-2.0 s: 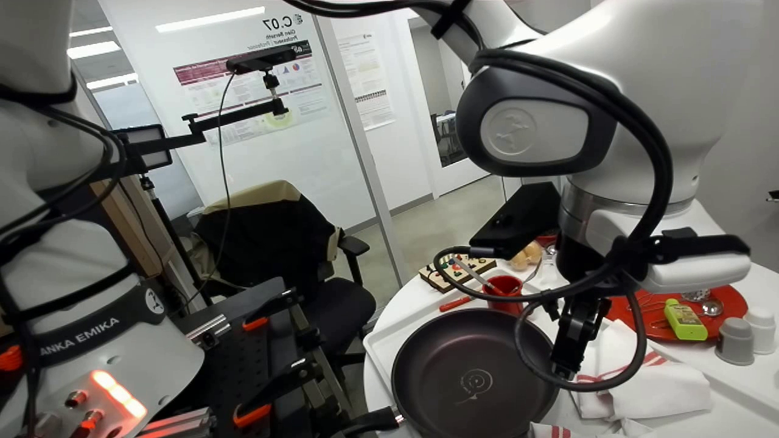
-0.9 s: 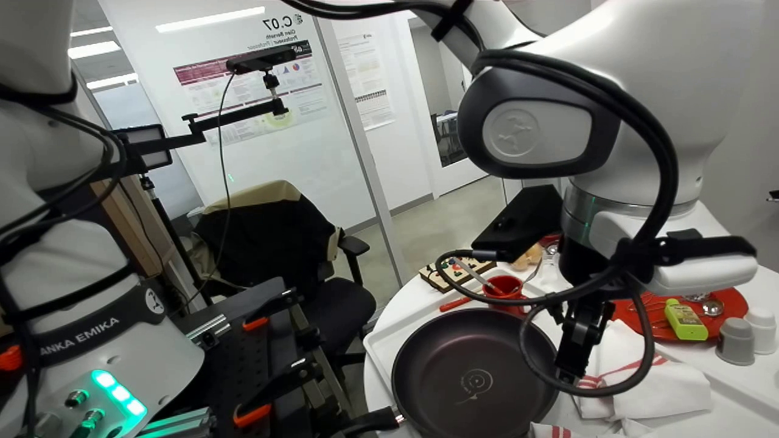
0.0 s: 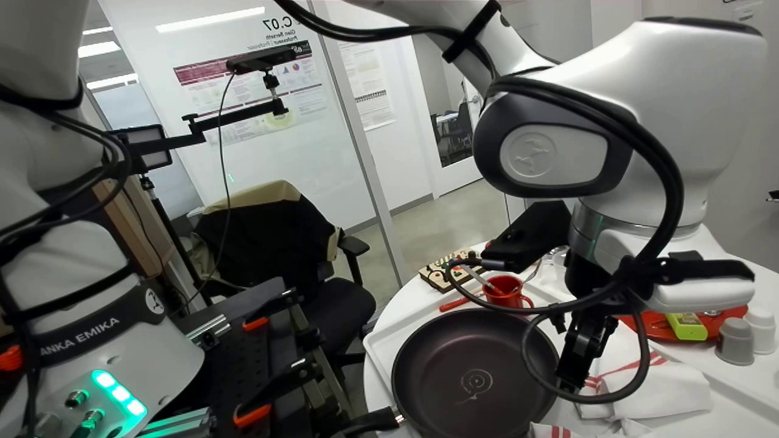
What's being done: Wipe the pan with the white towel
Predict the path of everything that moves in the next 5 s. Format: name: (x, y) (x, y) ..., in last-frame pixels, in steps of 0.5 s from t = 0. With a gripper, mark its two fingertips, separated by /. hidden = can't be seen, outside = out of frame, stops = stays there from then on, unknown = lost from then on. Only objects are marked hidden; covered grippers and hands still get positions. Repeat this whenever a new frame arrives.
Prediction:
gripper: (569, 392)/(589, 343) (579, 409)/(601, 363) outside/(604, 399) outside/(600, 431) outside/(619, 413) outside/(597, 394) outside/(579, 409) outside/(576, 404) outside outside outside

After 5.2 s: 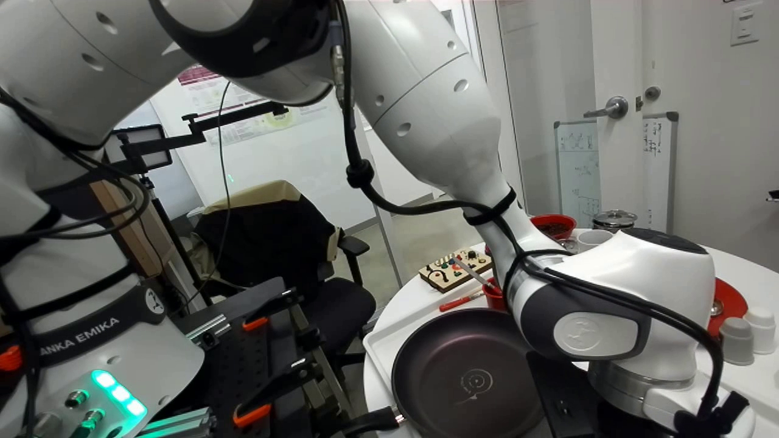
white towel with red stripes: (579, 436) hidden (562, 423) (539, 411) (500, 389) (493, 378) (481, 365) (468, 352) (455, 339) stops
gripper: outside outside outside (555, 380)/(549, 375) (514, 369)/(508, 366) (507, 357)/(501, 356) (470, 345)/(465, 345) (464, 325)/(459, 325) (463, 316)/(458, 317) stops

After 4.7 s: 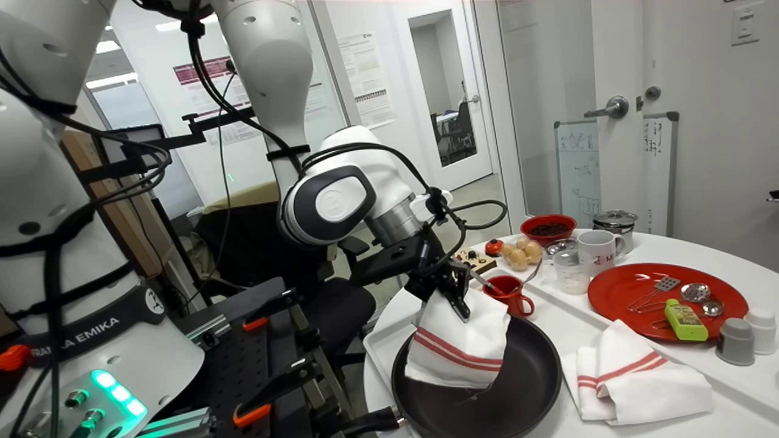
white towel with red stripes: (458, 342) (458, 342) (456, 338) (455, 334) (453, 352) (462, 380) (489, 387) (477, 377) (458, 364) (452, 372) (480, 404)
gripper: (465, 317)/(461, 318) (465, 317)/(461, 318) (465, 317)/(461, 318) (460, 314)/(456, 314) (460, 332)/(456, 331) (471, 373)/(466, 371) (504, 380)/(498, 379) (508, 347)/(503, 346) (464, 327)/(459, 326) (449, 365)/(444, 363) (487, 394)/(482, 392)

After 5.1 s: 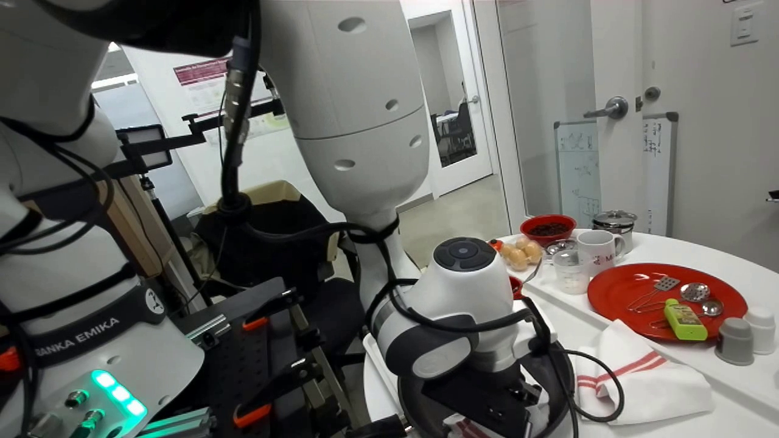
white towel with red stripes: (495, 412) (510, 407) (544, 365) (516, 337) (500, 348) (491, 379) (495, 399) (501, 416) (507, 405) (503, 369) (502, 358)
gripper: (505, 405)/(500, 402) (526, 412)/(520, 409) (550, 349)/(544, 347) (523, 306)/(518, 305) (499, 329)/(494, 327) (497, 367)/(492, 365) (512, 418)/(506, 415) outside/(517, 437) (525, 411)/(519, 408) (514, 363)/(508, 362) (512, 347)/(507, 346)

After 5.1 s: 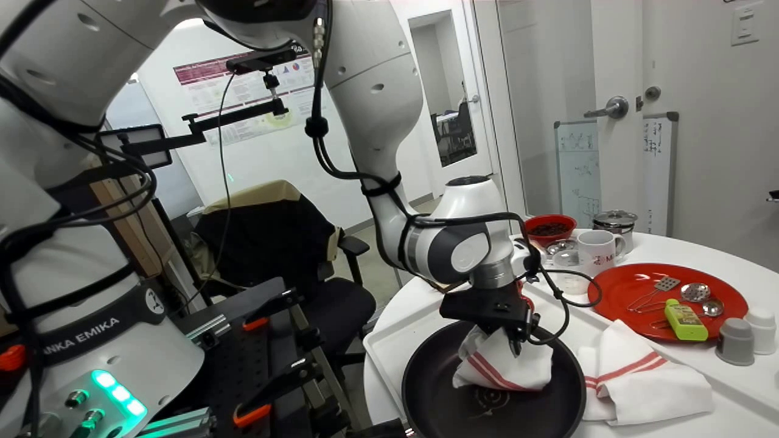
white towel with red stripes: (503, 358) (511, 391) (523, 420) (530, 427) (510, 418) (477, 410) (444, 403) (454, 373) (468, 361) (477, 369) (476, 382)
gripper: (514, 351)/(509, 350) (516, 385)/(511, 384) outside/(537, 437) outside outside/(509, 436) (470, 427)/(464, 426) (448, 411)/(443, 411) (457, 359)/(452, 360) (480, 344)/(476, 345) (481, 354)/(476, 354) (483, 369)/(478, 369)

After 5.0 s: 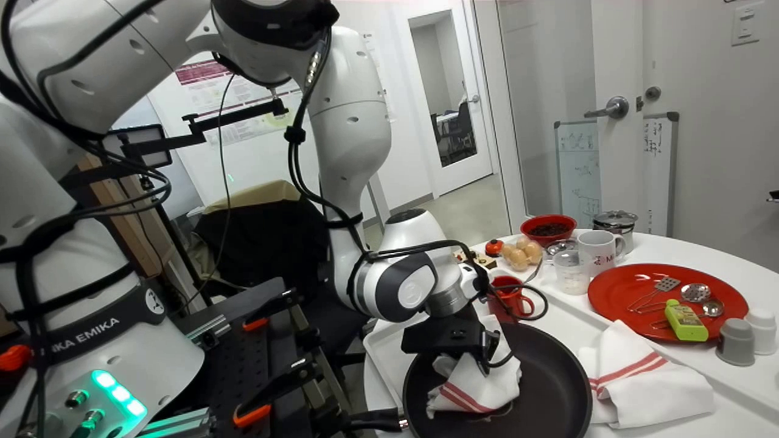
white towel with red stripes: (476, 382) (518, 405) (535, 399) (547, 385) (588, 399) hidden hidden hidden hidden hidden hidden
gripper: (483, 369)/(478, 369) (536, 398)/(530, 397) (539, 389)/(533, 387) (563, 355)/(556, 354) (615, 363)/(606, 360) (646, 418)/(635, 412) outside outside outside outside outside

